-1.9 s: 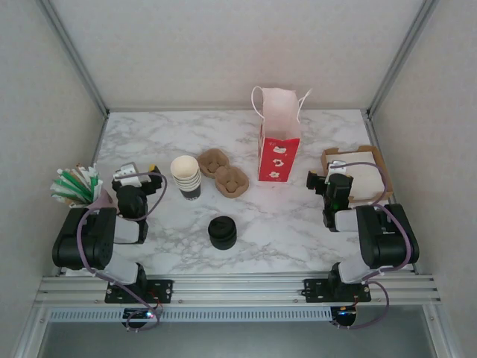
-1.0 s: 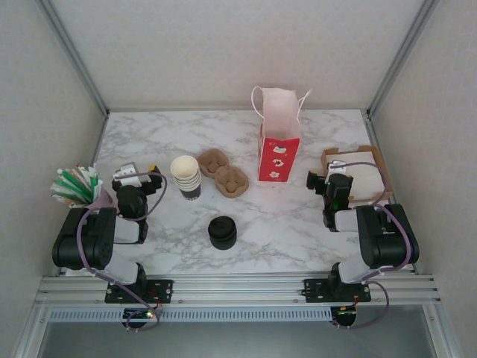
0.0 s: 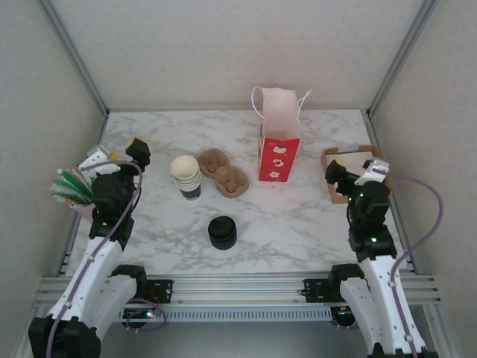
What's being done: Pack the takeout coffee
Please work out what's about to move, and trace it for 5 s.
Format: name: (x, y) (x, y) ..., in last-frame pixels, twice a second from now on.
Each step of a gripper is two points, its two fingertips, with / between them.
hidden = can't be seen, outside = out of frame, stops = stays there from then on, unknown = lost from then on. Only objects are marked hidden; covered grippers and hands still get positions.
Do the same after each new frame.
robot's left gripper: (113, 151)/(134, 137) (136, 154)/(153, 141) (153, 166)/(173, 153) (155, 167)/(167, 157) (172, 176)/(179, 170) (172, 174)/(178, 169) (173, 173)/(177, 171) (170, 176)/(177, 171) (174, 174)/(175, 174) stops
robot's right gripper: (337, 160)/(365, 170) (326, 176)/(350, 187) (306, 187)/(323, 201) (284, 190)/(301, 201) (250, 191)/(272, 197) (238, 184)/(254, 188) (229, 178)/(241, 181) (226, 177)/(238, 181) (222, 176)/(233, 180) (214, 175)/(224, 179) (205, 173)/(213, 177)

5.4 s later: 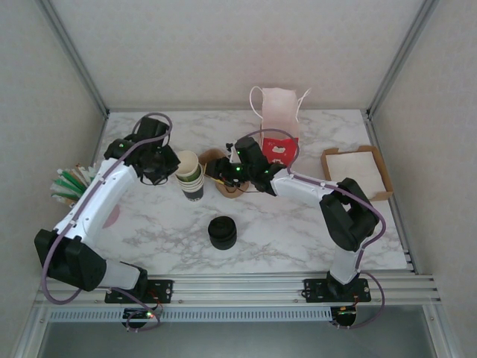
green paper cup: (188, 166) (180, 149) (193, 145) (236, 167) (262, 192) (266, 203) stops
robot's left gripper: (172, 169)/(172, 169) (167, 157)/(167, 157) (164, 143)/(164, 143) (224, 169)/(224, 169) (251, 194)/(251, 194) (253, 201)/(253, 201) (251, 202)/(256, 202) (243, 197)/(264, 194) (216, 186)/(243, 179) (195, 189)/(222, 183) (175, 197)/(198, 187)
robot's right gripper: (205, 172)/(212, 176) (205, 172)/(216, 176) (233, 172)/(251, 175) (287, 193)/(316, 197) (307, 207)/(337, 214) (307, 210)/(337, 216) (308, 212)/(337, 218) (308, 213)/(338, 219) (303, 208)/(333, 213) (301, 211)/(330, 213) (285, 207)/(315, 207)

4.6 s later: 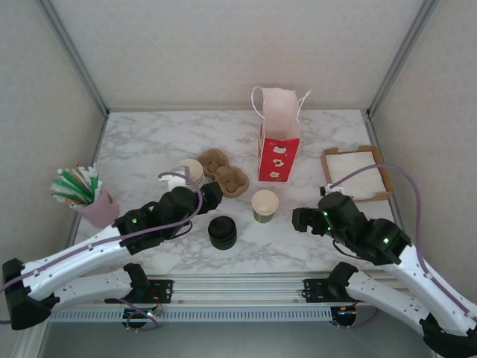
robot's left gripper: (189, 190)/(215, 184) (173, 201)/(195, 190) (162, 206)/(181, 196) (172, 214)/(189, 204) (176, 229)/(189, 217) (179, 230)/(189, 220) (183, 235)/(191, 228) stops
robot's right gripper: (298, 213)/(327, 213) (283, 202)/(313, 201) (255, 190)/(284, 183) (223, 205)/(248, 192) (213, 217)/(236, 201) (212, 223)/(233, 206) (210, 232)/(231, 213) (212, 234)/(231, 216) (211, 234)/(230, 216) stops

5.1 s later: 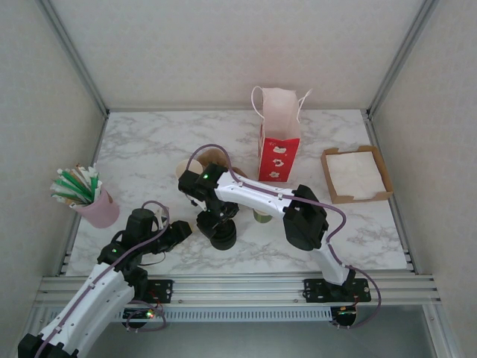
black plastic lid: (222, 227) (222, 227) (222, 227) (224, 220) (230, 213) (257, 206) (270, 203) (265, 202) stops
robot's left gripper: (183, 236)/(191, 229) (183, 235)/(191, 229) (184, 235)/(191, 229) (184, 235)/(191, 229) (176, 222)/(190, 211) (185, 208)/(201, 198) (201, 197)/(219, 190) stops
robot's right gripper: (213, 233)/(228, 219) (213, 233)/(228, 219) (213, 232)/(228, 218) (211, 226)/(227, 213) (220, 214)/(239, 202) (259, 203)/(279, 195) (261, 201)/(281, 195) (255, 199)/(275, 194) stops

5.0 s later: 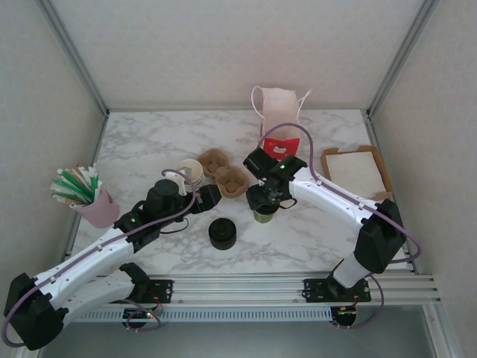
robot's left gripper: (199, 194)/(219, 189) (199, 194)/(219, 189) (199, 194)/(219, 189) (199, 195)/(219, 189) (200, 195)/(219, 189) (200, 196)/(220, 190) (201, 196)/(220, 190) (206, 197)/(221, 193) (225, 191)/(232, 190) (239, 187)/(248, 185) (247, 195)/(258, 195)
robot's right gripper: (256, 202)/(276, 196) (256, 203)/(276, 196) (255, 203)/(275, 197) (255, 203)/(275, 197) (255, 204)/(275, 199) (255, 205)/(275, 199) (252, 205)/(275, 198) (254, 205)/(278, 197) (278, 211)/(282, 211) (281, 212)/(281, 212) (279, 206)/(280, 206)

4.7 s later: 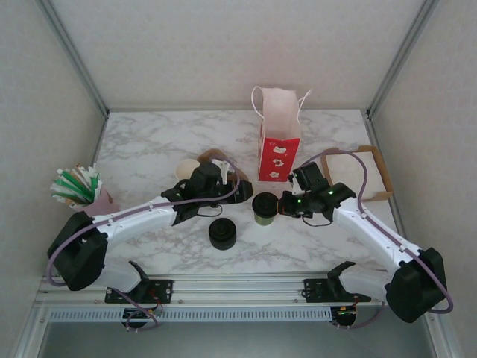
green paper cup: (265, 209) (264, 209) (263, 208) (262, 208) (261, 208) (260, 207) (258, 206) (256, 205) stops
black plastic lid: (265, 204) (264, 204) (263, 204) (262, 204) (262, 203) (261, 202) (258, 201) (257, 201) stops
robot's left gripper: (242, 189)/(253, 188) (249, 198)/(261, 198) (253, 204)/(266, 204) (252, 200)/(264, 200) (257, 194)/(262, 194) (256, 196)/(260, 196) (257, 196)/(260, 196) (255, 198)/(260, 198) (250, 193)/(259, 193) (237, 185)/(249, 184) (240, 190)/(252, 188)
robot's right gripper: (280, 209)/(280, 209) (280, 204)/(280, 204) (278, 197)/(278, 197) (279, 193)/(280, 194) (277, 204)/(277, 204) (272, 206)/(272, 206) (270, 206)/(270, 206) (269, 203)/(269, 203) (271, 201)/(271, 201) (269, 205)/(269, 205) (265, 207)/(265, 207)

